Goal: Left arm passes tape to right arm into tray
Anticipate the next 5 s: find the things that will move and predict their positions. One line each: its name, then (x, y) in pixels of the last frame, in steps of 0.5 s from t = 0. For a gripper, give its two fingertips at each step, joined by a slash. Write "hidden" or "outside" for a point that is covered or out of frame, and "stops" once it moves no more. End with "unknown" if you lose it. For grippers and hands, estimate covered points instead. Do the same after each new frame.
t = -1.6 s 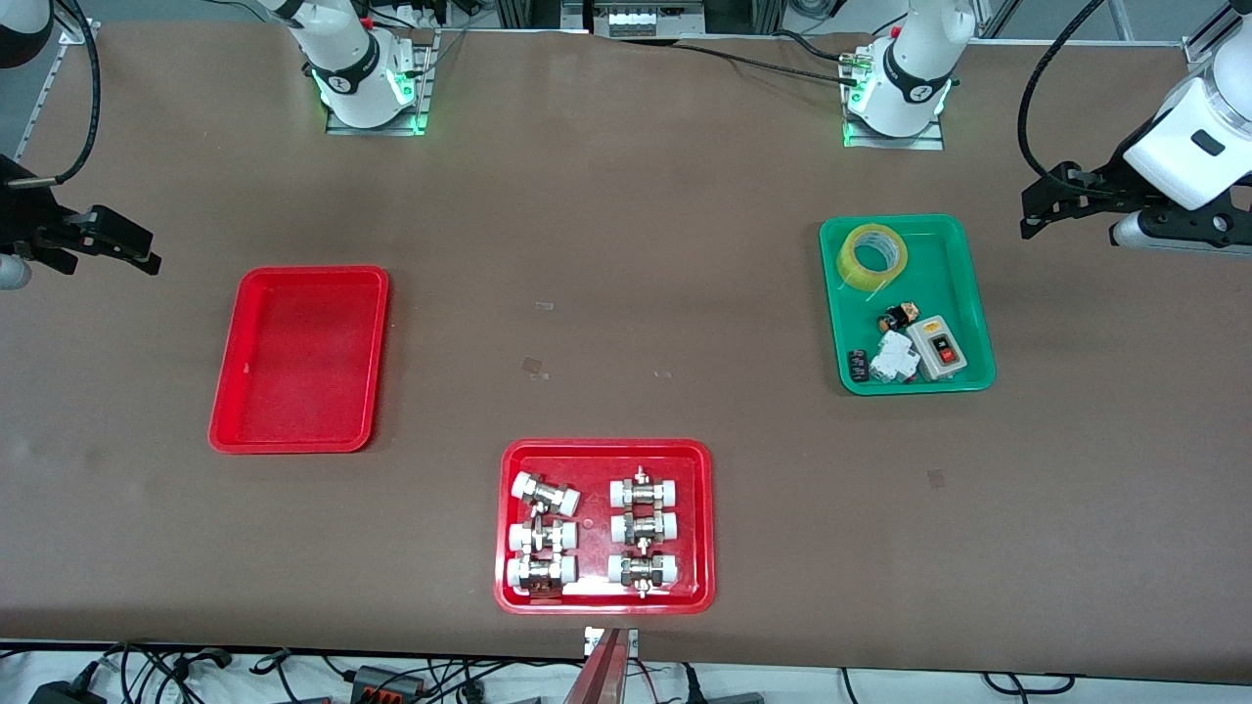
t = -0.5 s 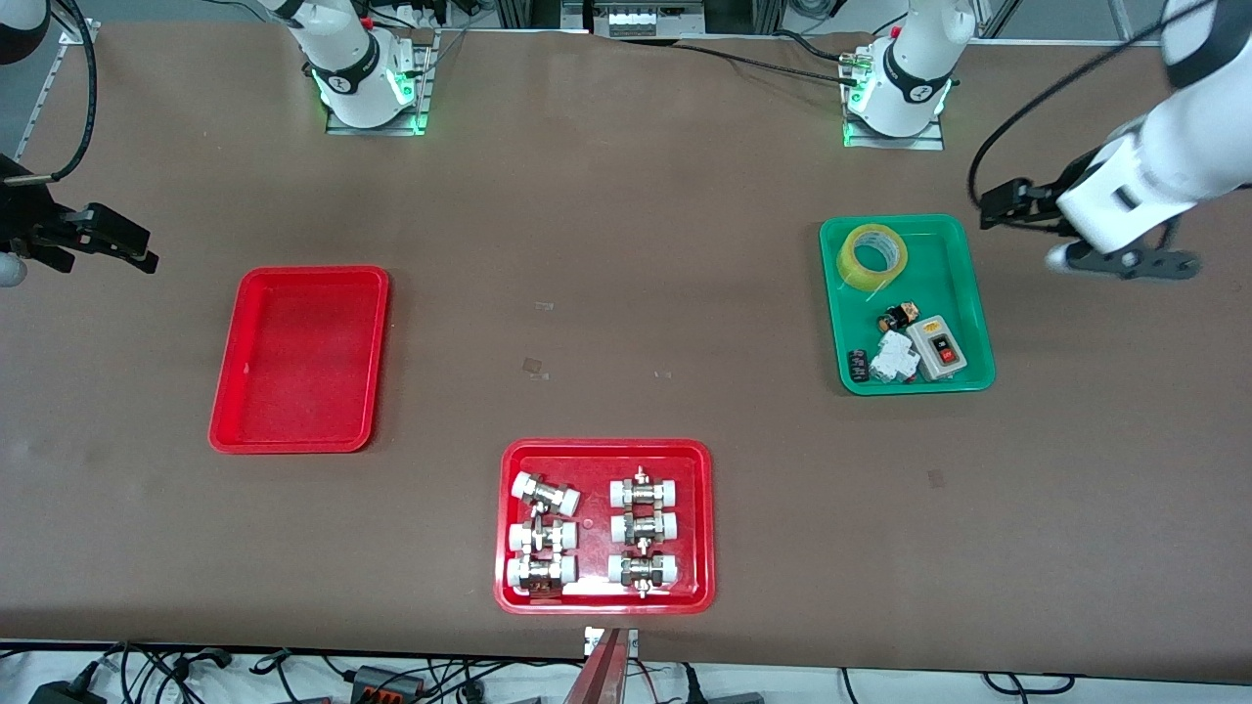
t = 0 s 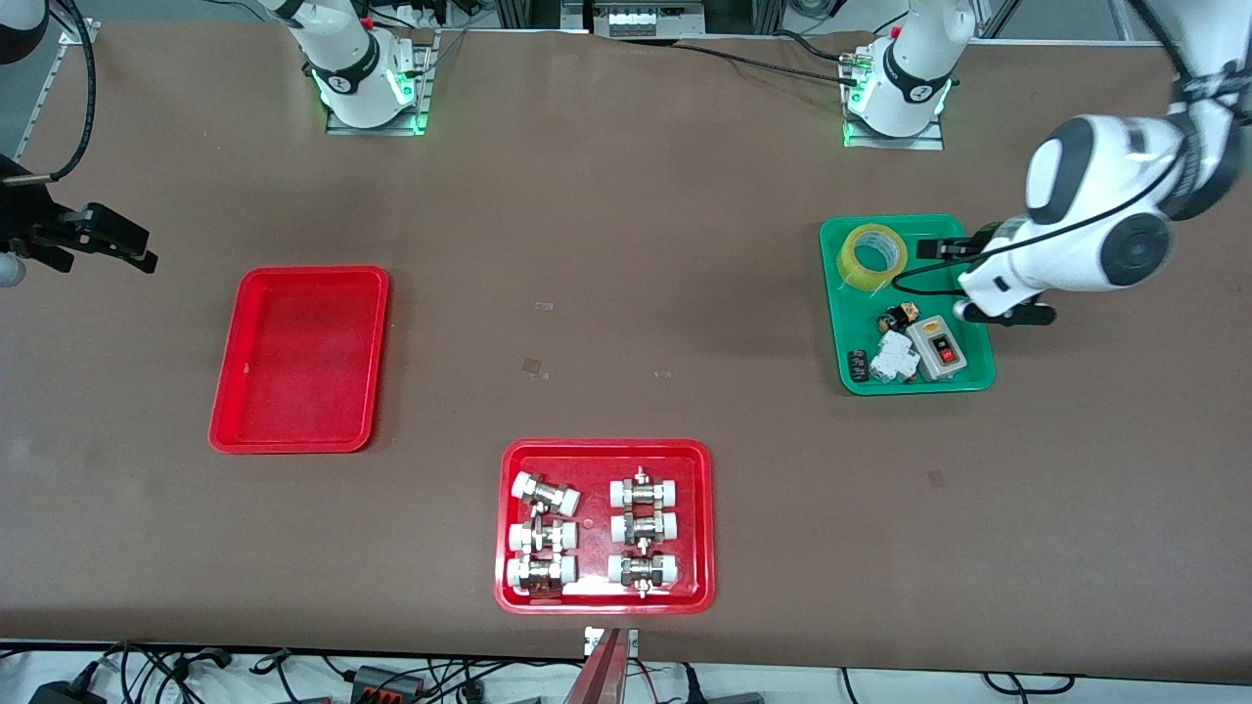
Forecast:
yellow tape roll: (873, 256) (873, 256) (873, 257) (878, 260) (882, 262) (826, 237) (687, 181) (609, 189) (592, 195) (596, 199) (601, 201)
robot's left gripper: (925, 250)/(981, 252) (894, 252)/(942, 251) (887, 250)/(919, 249) (895, 249)/(905, 249) (909, 256)/(920, 256) (861, 248)/(873, 251) (714, 173)/(725, 180) (634, 182)/(646, 185) (626, 194)/(637, 197) stops
robot's right gripper: (72, 265)/(149, 266) (72, 265)/(149, 266) (71, 265)/(148, 266) (69, 265)/(147, 266) (69, 265)/(147, 266) (74, 264)/(152, 265) (154, 261)/(225, 255) (283, 257)/(332, 238) (441, 233)/(491, 200) (526, 215)/(581, 187) (542, 214)/(599, 186)

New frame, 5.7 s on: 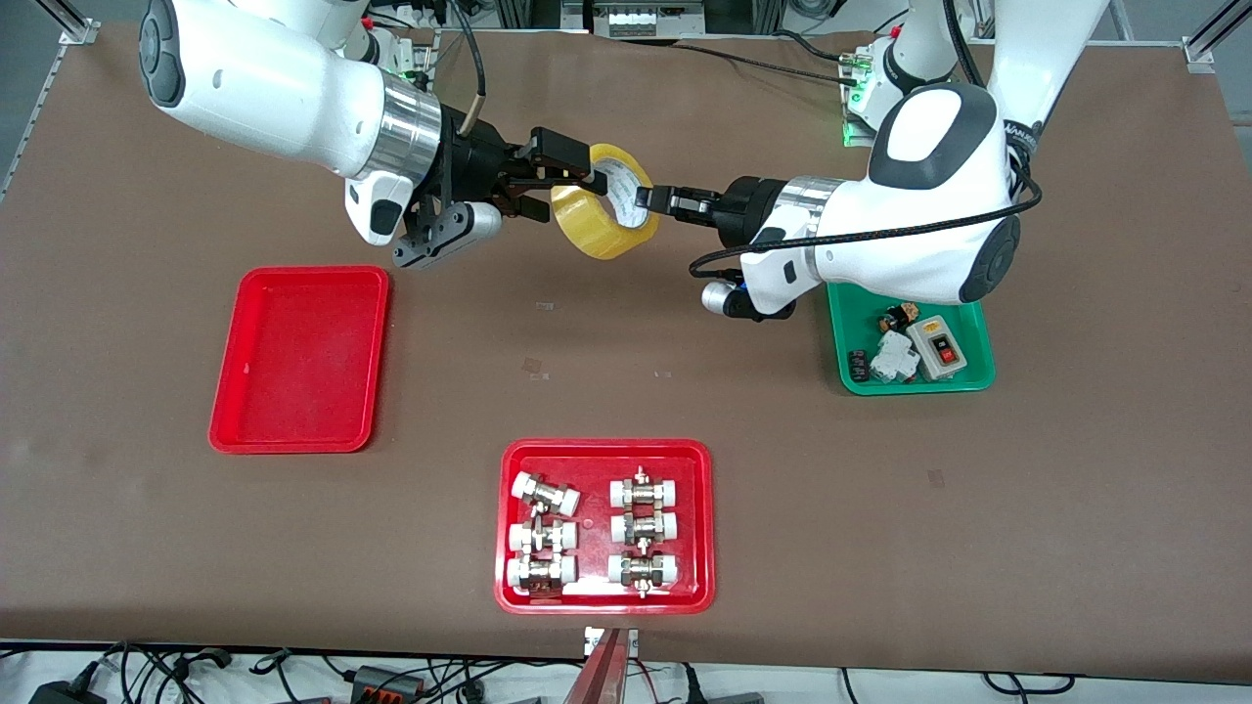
yellow tape roll: (606, 201) (608, 203) (609, 204) (566, 231) (439, 305) (321, 370) (313, 365) (322, 360) (318, 367) (313, 375) (308, 384)
robot's left gripper: (638, 196)/(649, 199) (640, 197)/(651, 199) (642, 196)/(654, 198) (706, 212)/(748, 218) (847, 265)/(901, 276) (951, 291)/(1021, 314) (1021, 260)/(1107, 277) (995, 218)/(1080, 224) (1025, 219)/(1104, 220) (1022, 233)/(1100, 234) (1019, 230)/(1098, 232)
robot's right gripper: (549, 214)/(603, 188) (568, 208)/(601, 192) (571, 207)/(603, 191) (570, 215)/(602, 200) (421, 322)/(444, 320) (290, 368)/(300, 375) (283, 365)/(291, 370) (296, 361)/(303, 363) (292, 359)/(300, 360) (285, 357)/(299, 357) (258, 355)/(283, 351)

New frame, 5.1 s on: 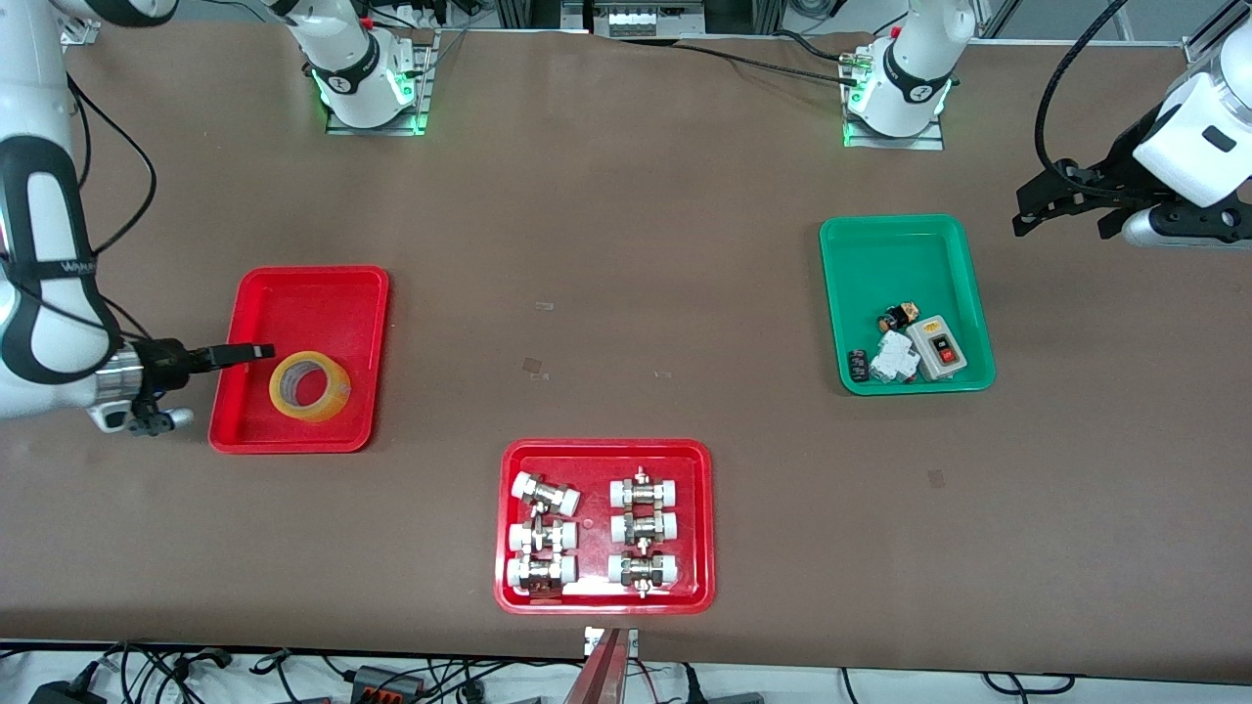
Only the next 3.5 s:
robot's right gripper: (242, 357)/(272, 350) (166, 340)/(225, 337) (85, 320)/(163, 320) (43, 331)/(124, 334) (34, 329)/(116, 334) (78, 279)/(153, 283) (77, 263)/(153, 265) (87, 261)/(162, 263)

